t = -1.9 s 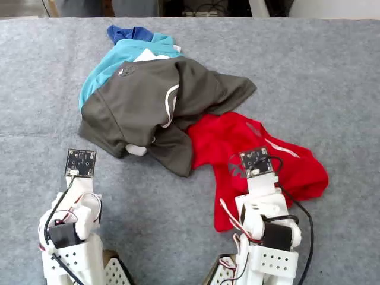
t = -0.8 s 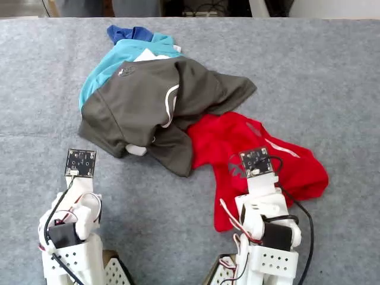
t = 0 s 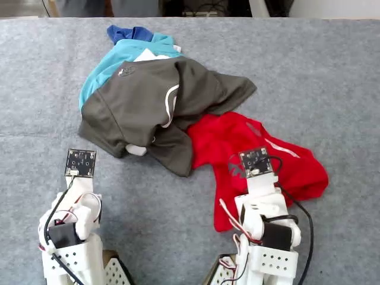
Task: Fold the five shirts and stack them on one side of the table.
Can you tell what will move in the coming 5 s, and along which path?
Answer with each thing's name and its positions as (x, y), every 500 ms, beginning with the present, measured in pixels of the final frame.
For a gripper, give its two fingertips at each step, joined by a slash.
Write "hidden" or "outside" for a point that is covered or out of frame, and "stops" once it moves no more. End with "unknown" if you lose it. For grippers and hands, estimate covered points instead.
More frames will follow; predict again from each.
red shirt: (252, 163) (248, 163) (252, 135) (278, 145) (289, 152) (290, 156) stops
left gripper: (87, 193)/(91, 194) (87, 193)/(91, 194) (87, 193)/(91, 194) (87, 193)/(91, 194) (92, 193)/(97, 194) (96, 191)/(102, 192) (83, 175)/(94, 177) (69, 159)/(86, 161) (106, 107)/(127, 113) (130, 91)/(139, 94) (103, 85)/(108, 85)
right gripper: (246, 180)/(252, 179) (245, 159)/(251, 158) (278, 104)/(291, 104) (297, 109)/(304, 110) (289, 132)/(295, 133) (270, 159)/(276, 159) stops

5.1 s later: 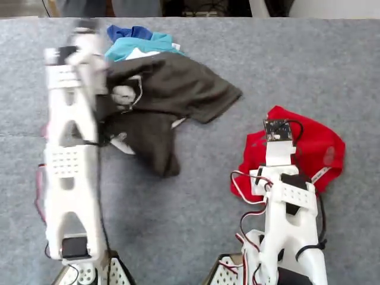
red shirt: (290, 156) (290, 156) (290, 156) (290, 156) (290, 156) (290, 156) (290, 156) (290, 156) (260, 152) (207, 161) (185, 169)
dark grey shirt: (151, 106) (42, 113) (28, 128) (23, 134) stops
white shirt: (156, 98) (156, 98) (156, 98) (156, 98) (151, 95) (68, 80) (32, 110) (31, 126) (41, 132) stops
turquoise shirt: (129, 82) (129, 82) (129, 82) (129, 82) (129, 80) (92, 68) hidden (5, 110) stops
dark blue shirt: (131, 45) (131, 45) (131, 45) (131, 45) (131, 43) (116, 50) hidden (11, 137) (11, 138) stops
left gripper: (95, 83)/(100, 83) outside (47, 90)/(72, 82) (119, 95)/(146, 107) (122, 96)/(128, 97) (21, 65)/(27, 64) outside (0, 110)/(20, 95) outside outside (17, 112)/(40, 106)
right gripper: (273, 160)/(279, 160) (273, 160)/(279, 160) (273, 160)/(279, 160) (273, 160)/(279, 160) (273, 160)/(279, 160) (273, 160)/(279, 160) (273, 160)/(279, 160) (274, 160)/(280, 160) (235, 145)/(241, 143) (190, 160)/(194, 156) (178, 184)/(187, 171)

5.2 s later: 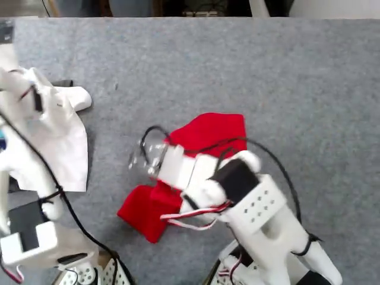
red shirt: (185, 169) (185, 169) (185, 169) (169, 160) (138, 159) (114, 161) (107, 164) (106, 167) (107, 169) (109, 170) (125, 164)
dark blue shirt: (12, 140) (12, 140) (12, 140) (12, 140) (12, 140) (9, 144) (5, 150) stops
left gripper: (17, 112)/(40, 106) (120, 89)/(145, 97) (184, 125)/(199, 131) (151, 101)/(157, 104) (92, 109)/(97, 110) (46, 125)/(52, 124) (34, 135)/(40, 134) (32, 138)/(39, 137) (36, 141)/(43, 140) (40, 145)/(47, 144) (39, 149)/(54, 148)
right gripper: (179, 189)/(191, 171) (260, 151)/(277, 139) (290, 159)/(309, 153) (268, 161)/(287, 153) (216, 147)/(235, 137) (157, 136)/(175, 124) (122, 144)/(137, 130) (124, 154)/(135, 143) (130, 157)/(138, 150) (135, 160)/(140, 157) (165, 152)/(170, 148)

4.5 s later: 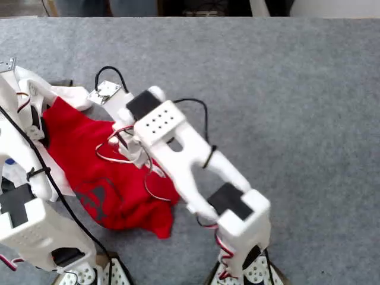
red shirt: (109, 170) (125, 164) (174, 168) (217, 178) (219, 184) (215, 183) (198, 181) (178, 184) (161, 187) stops
left gripper: (40, 145)/(47, 144) (39, 149)/(54, 148) (70, 134)/(90, 132) (123, 124)/(141, 125) (155, 137)/(166, 141) (138, 136)/(144, 137) (100, 139)/(106, 140) (75, 166)/(81, 166) (55, 188)/(61, 188) stops
right gripper: (135, 160)/(140, 157) (165, 152)/(170, 148) (230, 161)/(235, 157) (286, 184)/(290, 180) (291, 201)/(296, 197) (297, 199)/(305, 197) (281, 185)/(296, 186) (234, 164)/(250, 162) (193, 146)/(210, 142) (181, 142)/(197, 137) (182, 140)/(188, 138)

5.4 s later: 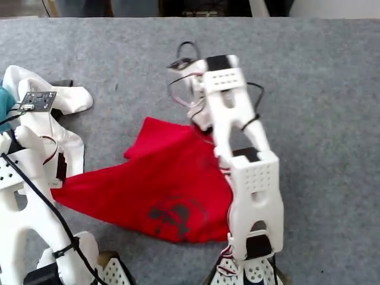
red shirt: (166, 185) (173, 185) (173, 185) (185, 184) (198, 183) (205, 183) stops
left gripper: (55, 188)/(61, 188) (68, 186)/(74, 186) (75, 186)/(81, 186) (93, 171)/(99, 171) (111, 155)/(117, 156) (121, 150)/(127, 151) (117, 159)/(123, 160) (117, 159)/(123, 160) (117, 159)/(123, 160) (117, 159)/(123, 160) (117, 153)/(123, 154)
right gripper: (205, 132)/(211, 130) (252, 132)/(271, 125) (183, 132)/(201, 122) (215, 142)/(228, 136) (248, 153)/(256, 149) (273, 164)/(280, 163) (286, 177)/(300, 178) (258, 146)/(279, 144) (251, 152)/(271, 150) (251, 155)/(266, 154) (252, 149)/(261, 149)

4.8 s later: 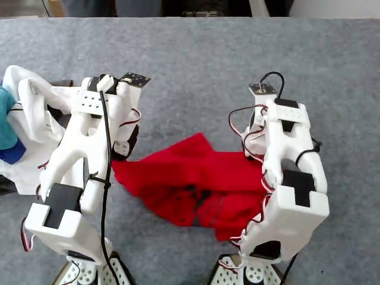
red shirt: (207, 185) (206, 179) (212, 160) (226, 141) (230, 141) stops
left gripper: (117, 159)/(123, 160) (118, 144)/(124, 145) (126, 113)/(132, 113) (137, 77)/(150, 74) (143, 72)/(162, 66) (148, 77)/(165, 75) (152, 81)/(165, 83) (160, 85)/(166, 87) (159, 91)/(165, 92) (158, 94)/(166, 92) (139, 88)/(158, 81)
right gripper: (249, 156)/(258, 156) (258, 137)/(265, 137) (283, 108)/(289, 109) (307, 84)/(313, 85) (305, 85)/(310, 86) (303, 87)/(309, 88) stops

